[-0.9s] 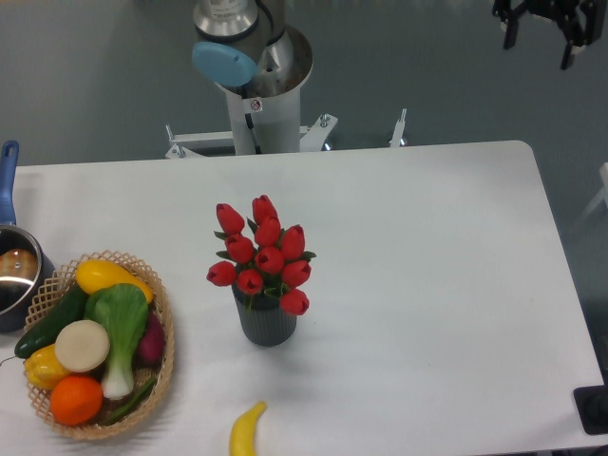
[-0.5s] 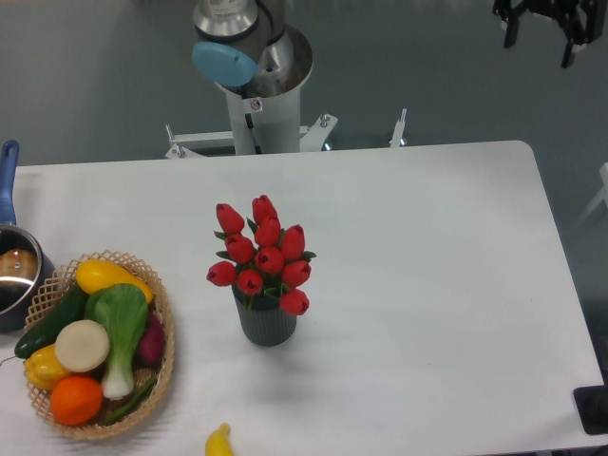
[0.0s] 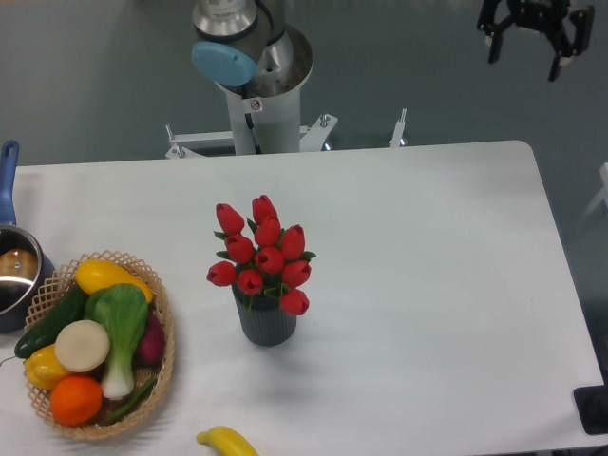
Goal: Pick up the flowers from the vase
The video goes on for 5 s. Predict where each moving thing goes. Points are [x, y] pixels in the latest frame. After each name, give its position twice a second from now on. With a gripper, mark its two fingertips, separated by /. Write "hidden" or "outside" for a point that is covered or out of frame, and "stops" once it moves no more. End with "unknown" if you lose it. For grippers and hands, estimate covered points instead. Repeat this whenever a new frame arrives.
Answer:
yellow banana: [232, 447] [248, 438] [247, 441] [240, 447] [240, 447] [240, 447] [235, 447] [230, 448] [227, 450] [225, 453] [214, 454]
gripper: [549, 80]/[492, 64] [526, 114]/[467, 102] [460, 165]/[405, 145] [410, 198]/[359, 171] [362, 237]/[317, 202] [331, 268]/[292, 229] [317, 278]/[277, 238] [305, 288]/[266, 247] [293, 297]/[256, 254] [287, 306]/[251, 262] [275, 300]/[255, 276]

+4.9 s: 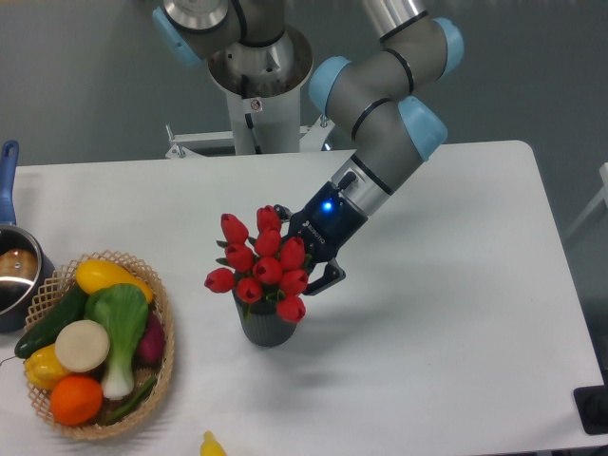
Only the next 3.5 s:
red tulip bouquet: [262, 266] [264, 263] [265, 257] [272, 237] [275, 214] [282, 183] [304, 135] [421, 101]
yellow banana: [213, 454] [224, 453] [236, 449] [238, 447] [238, 447] [228, 450] [222, 448] [217, 440]
gripper: [275, 301]/[254, 275] [273, 296]/[258, 278] [273, 291]/[258, 274] [281, 273]/[264, 257] [279, 254]/[260, 237] [285, 232]/[263, 214] [296, 194]/[270, 176] [423, 155]/[391, 142]

